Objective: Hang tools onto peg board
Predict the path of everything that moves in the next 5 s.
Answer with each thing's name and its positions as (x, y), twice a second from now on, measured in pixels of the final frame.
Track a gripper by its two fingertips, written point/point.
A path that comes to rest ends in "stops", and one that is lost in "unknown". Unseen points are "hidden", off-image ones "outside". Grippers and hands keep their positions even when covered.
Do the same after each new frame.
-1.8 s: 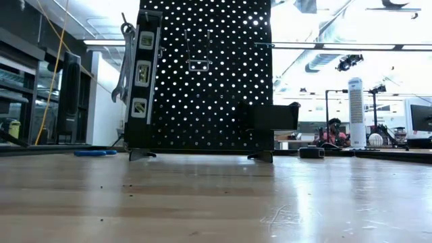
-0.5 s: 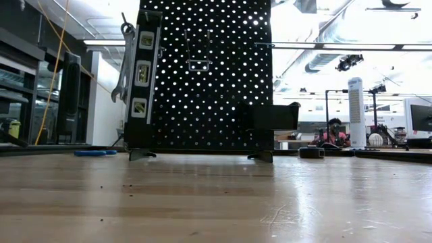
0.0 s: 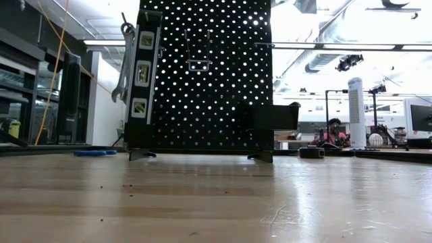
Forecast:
black-handled pliers: hidden (312, 16) (304, 5) (285, 7) (271, 16) (254, 22) (251, 21) (253, 16) (253, 14) (252, 11) (254, 8)
black pegboard: (203, 72) (203, 72) (203, 72) (203, 72) (203, 72) (189, 71) stops
spirit level: (143, 78) (143, 78) (143, 78) (143, 78) (143, 78) (127, 76) (121, 74) (115, 71) (118, 71) stops
silver wrenches: (124, 63) (124, 63) (124, 63) (124, 63) (124, 63) (106, 60) (104, 59) (98, 56) stops
robot's right gripper: outside (328, 9)/(328, 10) outside outside (272, 10)/(272, 11) (251, 15)/(251, 16) (252, 3)/(252, 4) outside/(254, 1) (255, 0)/(255, 1) (252, 9)/(251, 10) (252, 6)/(252, 7)

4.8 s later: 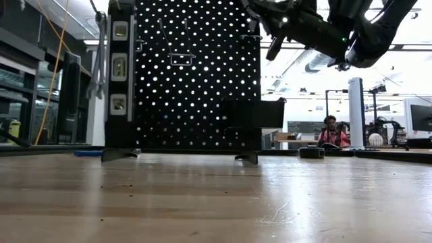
black-handled pliers: (251, 9) (258, 6) (266, 3) (270, 1) hidden hidden hidden hidden hidden hidden hidden
robot's right gripper: (252, 8)/(251, 9) (256, 2)/(255, 3) (279, 2)/(278, 4) outside outside outside outside outside outside outside outside

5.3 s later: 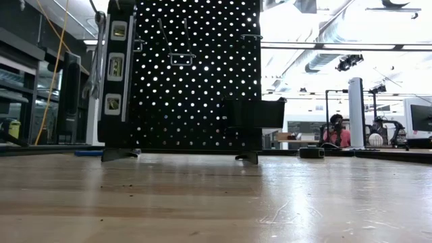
black-handled pliers: hidden (286, 8) (269, 3) (256, 13) (258, 14) (258, 8) (256, 7) (254, 8) (253, 9) stops

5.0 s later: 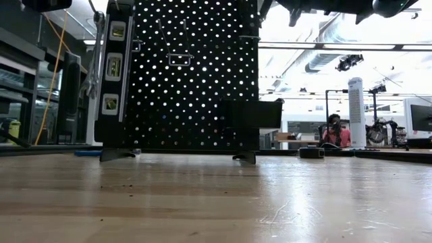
black-handled pliers: (254, 12) (244, 25) (240, 30) stops
black tape roll: (311, 153) (311, 153) (311, 153) (311, 153) (311, 153) (321, 153) (331, 154) (341, 116) (351, 53) hidden hidden
robot's right gripper: outside outside/(264, 10) (292, 23)/(292, 38) (292, 94)/(303, 100) (299, 138)/(310, 141) (291, 152)/(300, 153) (310, 168)/(310, 168) (309, 129)/(309, 129) (326, 72)/(326, 72) outside outside

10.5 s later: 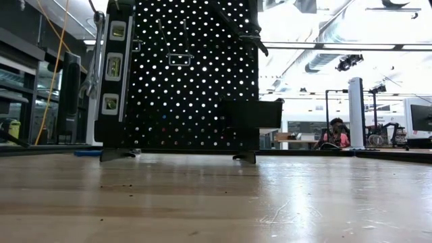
black tape roll: hidden hidden hidden hidden hidden hidden (220, 24) (170, 31) (168, 47) (180, 64) (190, 78)
spirit level: (113, 71) (113, 71) (113, 71) (113, 71) (113, 71) (113, 71) (113, 71) (100, 71) (103, 73) (112, 76) (119, 78)
robot's left gripper: outside outside outside outside outside outside outside outside (187, 4)/(187, 4) (189, 14)/(189, 14) (191, 29)/(191, 29)

